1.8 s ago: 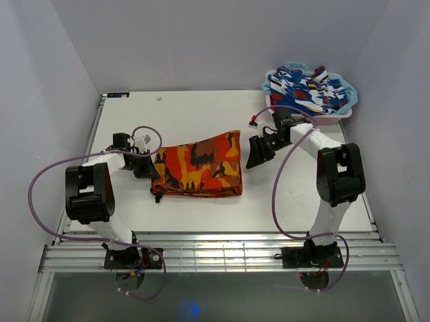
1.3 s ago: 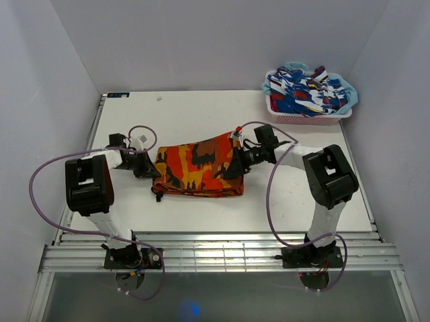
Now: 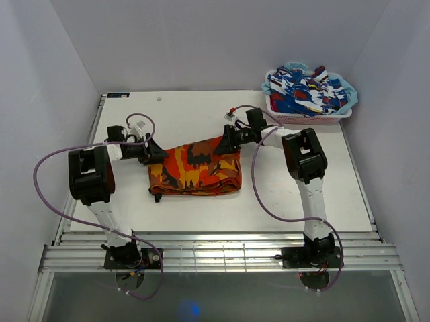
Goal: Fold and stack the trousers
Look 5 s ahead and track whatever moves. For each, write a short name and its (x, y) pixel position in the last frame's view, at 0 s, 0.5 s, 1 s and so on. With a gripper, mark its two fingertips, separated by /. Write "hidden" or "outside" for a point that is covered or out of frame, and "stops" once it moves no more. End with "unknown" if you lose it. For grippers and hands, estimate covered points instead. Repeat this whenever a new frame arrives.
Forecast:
orange camouflage trousers: (198, 168) (195, 165) (196, 164) (195, 164) (191, 165) (192, 166) (189, 162) stops
robot's left gripper: (162, 159)/(168, 155) (148, 143)/(157, 140) (145, 153)/(155, 151) (156, 153)/(156, 153) (151, 157)/(151, 157) (151, 161)/(155, 160) (151, 146)/(151, 146) (147, 150)/(156, 148) (147, 146)/(156, 144) (149, 146)/(157, 143) (152, 141)/(152, 141)
robot's right gripper: (213, 153)/(217, 155) (214, 147)/(219, 146) (229, 166)/(238, 164) (234, 163)/(244, 161) stops

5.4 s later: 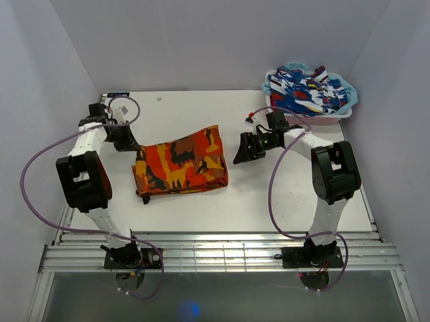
orange camouflage trousers: (182, 165) (182, 165) (173, 161) (173, 161) (174, 162) (169, 160) (170, 159) (162, 148) (148, 119) (143, 109) (142, 109)
robot's left gripper: (141, 149)/(141, 149) (143, 158)/(143, 158) (134, 144)/(141, 141) (126, 137)/(144, 137) (152, 178)/(170, 177) (141, 171)/(160, 168) (160, 161)/(179, 161) (152, 162)/(170, 159) (138, 127)/(155, 124) (138, 122)/(150, 116) (135, 122)/(145, 114)
robot's right gripper: (233, 162)/(243, 161) (216, 163)/(222, 160) (201, 174)/(205, 171) (198, 170)/(204, 165) (200, 186)/(205, 181) (199, 177)/(206, 167) (228, 153)/(238, 145) (241, 158)/(252, 152) (245, 162)/(256, 157) (246, 163)/(258, 158) (246, 165)/(259, 160)

